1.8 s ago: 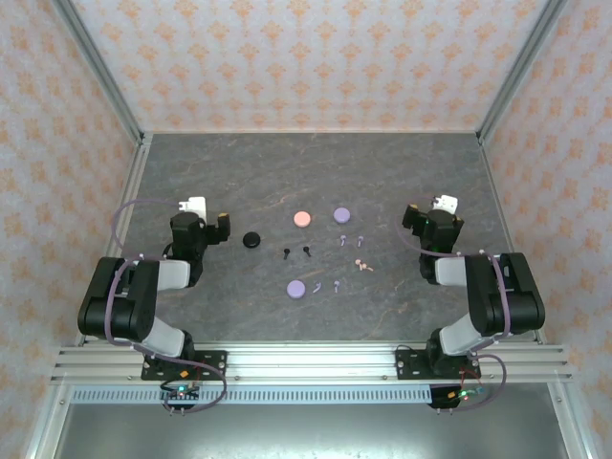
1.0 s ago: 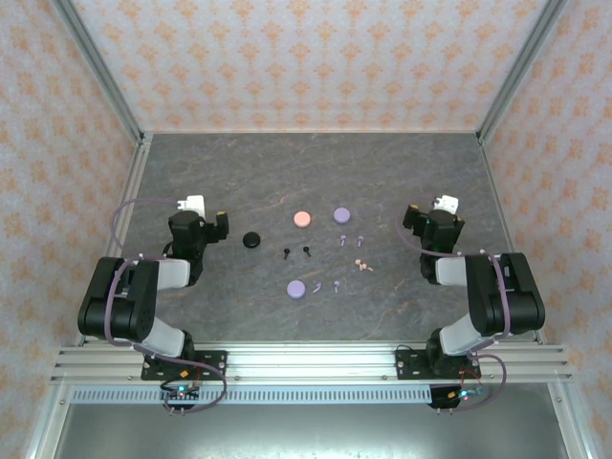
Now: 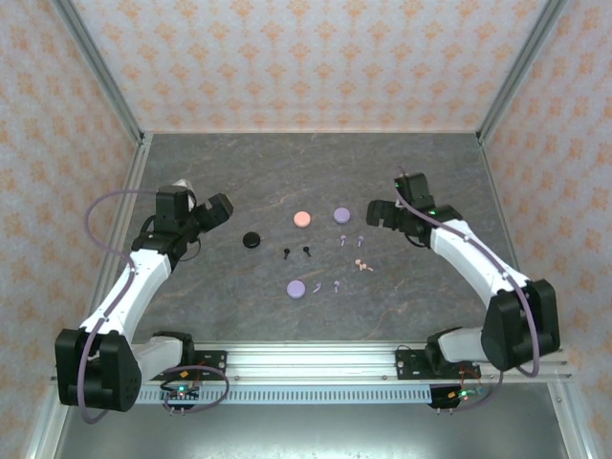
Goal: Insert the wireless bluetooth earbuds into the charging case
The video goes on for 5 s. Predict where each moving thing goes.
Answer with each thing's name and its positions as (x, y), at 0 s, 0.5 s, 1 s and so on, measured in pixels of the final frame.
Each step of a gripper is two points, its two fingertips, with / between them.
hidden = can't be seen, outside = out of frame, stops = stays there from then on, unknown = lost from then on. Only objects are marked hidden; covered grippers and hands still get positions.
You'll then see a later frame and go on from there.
purple charging case: (341, 215) (341, 215) (341, 215) (341, 215) hidden (333, 191) (325, 192) (317, 192) stops
robot's left gripper: (197, 219)/(225, 203) (207, 218)/(232, 200) (204, 212)/(231, 194) (204, 213)/(231, 196) (204, 213)/(231, 196) (226, 194)/(249, 181) (276, 176)/(292, 173) (303, 190)/(313, 190) (312, 193)/(317, 193) (314, 195)/(317, 195) (309, 198)/(312, 198)
robot's right gripper: (375, 213)/(409, 218) (339, 214)/(368, 206) (331, 220)/(356, 208) (331, 225)/(349, 214) (333, 223)/(346, 217) (334, 205)/(346, 197) (319, 193)/(329, 179) (313, 197)/(322, 182) (313, 197)/(322, 182) (313, 202)/(323, 183) (318, 208)/(336, 181)

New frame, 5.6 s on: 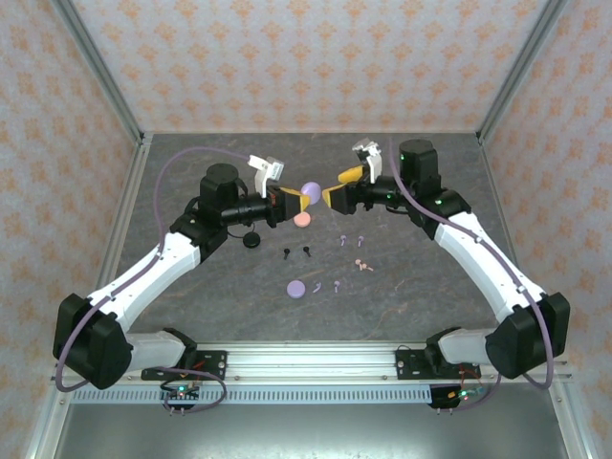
purple charging case: (311, 192) (310, 192) (310, 196) (304, 206) (306, 208) (304, 206) (302, 204) (303, 195) stops
robot's left gripper: (306, 197)/(308, 199) (306, 197)/(308, 198) (305, 201)/(307, 203) (299, 213)/(300, 215) (299, 214)/(301, 217) (299, 214)/(301, 217) (297, 211)/(299, 214) (298, 203)/(299, 206) stops
robot's right gripper: (324, 194)/(339, 179) (317, 190)/(331, 180) (317, 185)/(332, 175) (330, 181)/(346, 174) (317, 196)/(333, 189) (311, 194)/(326, 188) (343, 185)/(361, 186) (356, 225)/(371, 229) (354, 236)/(368, 238) (355, 238)/(365, 239) (357, 236)/(362, 237)

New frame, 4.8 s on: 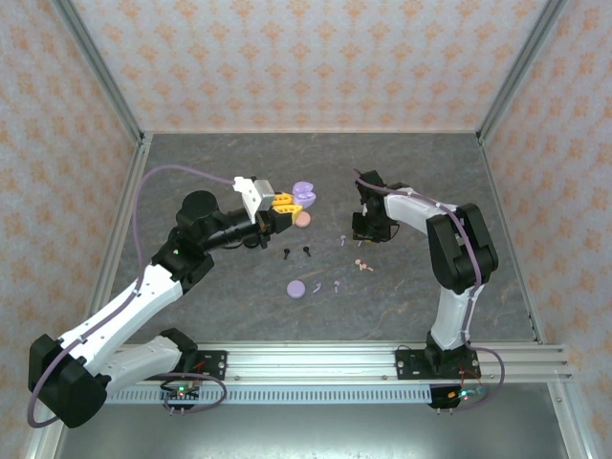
purple earbud: (361, 241) hidden hidden hidden hidden hidden (312, 189) (308, 191) (302, 194) stops
robot's right gripper: (359, 239)/(365, 239) (358, 211)/(363, 212) (347, 178)/(352, 179) (322, 178)/(328, 178) (318, 182)/(323, 181) (315, 186)/(320, 185) (311, 181)/(326, 180) (344, 189)/(357, 193) (338, 232)/(350, 233) (338, 235)/(349, 236) (338, 237)/(347, 237)

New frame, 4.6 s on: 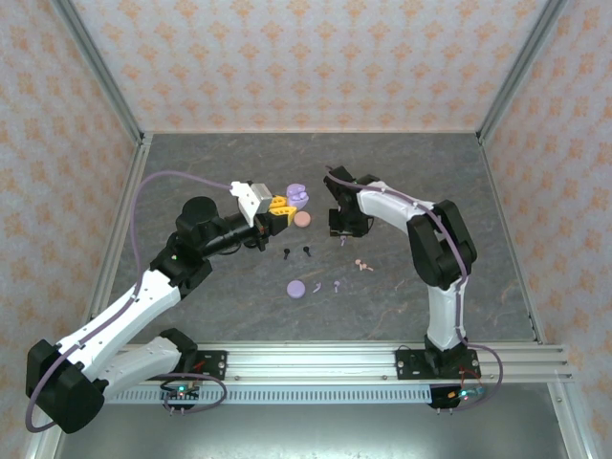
purple earbud: (302, 195) (302, 197) (303, 196) (308, 195) (312, 196) hidden hidden hidden hidden hidden (314, 190)
purple earbud: (342, 240) (342, 240) (341, 228) hidden hidden hidden hidden hidden hidden hidden (305, 191)
robot's left gripper: (292, 204)/(294, 207) (292, 206)/(294, 209) (292, 206)/(294, 209) (299, 202)/(301, 204) (304, 204)/(306, 207) stops
robot's right gripper: (338, 235)/(348, 235) (339, 237)/(347, 237) (341, 233)/(346, 233) (341, 187)/(346, 187) (322, 177)/(327, 174) (310, 177)/(315, 174) (310, 184)/(315, 181) (309, 185)/(314, 182) (308, 184)/(313, 181) (305, 190)/(311, 186) (318, 174)/(335, 168)

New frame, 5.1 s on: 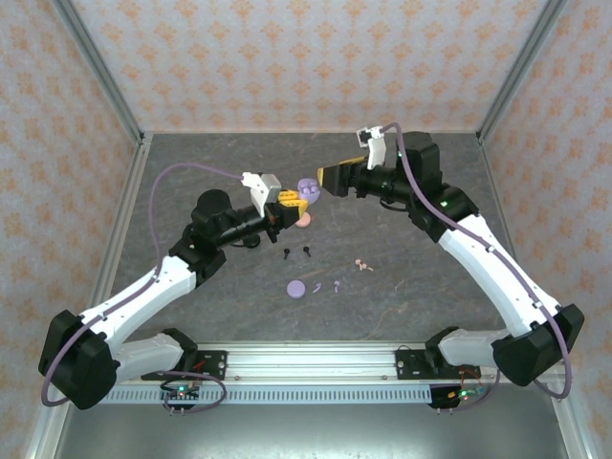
purple charging case: (309, 192) (309, 195) (308, 194) (310, 195) (320, 199) (335, 204) (342, 208) stops
robot's left gripper: (304, 198)/(306, 201) (306, 198)/(308, 200) (305, 198)/(307, 200) (305, 199)/(307, 202) (314, 198)/(316, 199) (337, 200)/(340, 200) (340, 210)/(343, 210) (333, 211)/(345, 211) (308, 182)/(324, 182) (232, 185)/(256, 178) (189, 205)/(217, 190)
robot's right gripper: (319, 173)/(339, 167) (299, 187)/(314, 185) (300, 185)/(309, 181) (312, 180)/(325, 175) (377, 178)/(404, 192) (387, 193)/(416, 211) (388, 200)/(417, 218) (389, 204)/(418, 221) (380, 212)/(412, 225) (308, 255)/(341, 246) (283, 293)/(303, 266)

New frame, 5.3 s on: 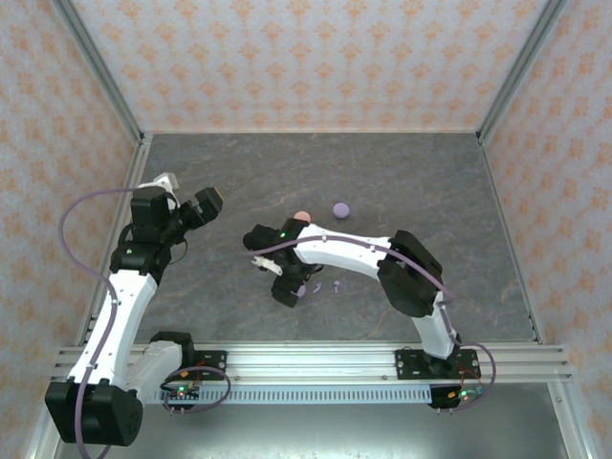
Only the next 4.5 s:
purple charging case: (295, 289) (295, 289) (295, 289) hidden hidden hidden hidden hidden hidden (294, 207)
robot's left gripper: (185, 210)/(214, 195) (186, 210)/(215, 196) (187, 210)/(216, 196) (204, 209)/(228, 199) (243, 191)/(260, 196) (276, 199)/(287, 205) (288, 205)/(297, 210) (294, 209)/(300, 213) (295, 210)/(298, 212) (291, 211)/(293, 214)
robot's right gripper: (291, 298)/(305, 271) (294, 297)/(303, 276) (294, 299)/(301, 283) (296, 265)/(303, 251) (297, 218)/(305, 201) (296, 214)/(302, 198) (296, 214)/(302, 197) (297, 215)/(302, 199) (302, 223)/(316, 192) (323, 225)/(347, 200)

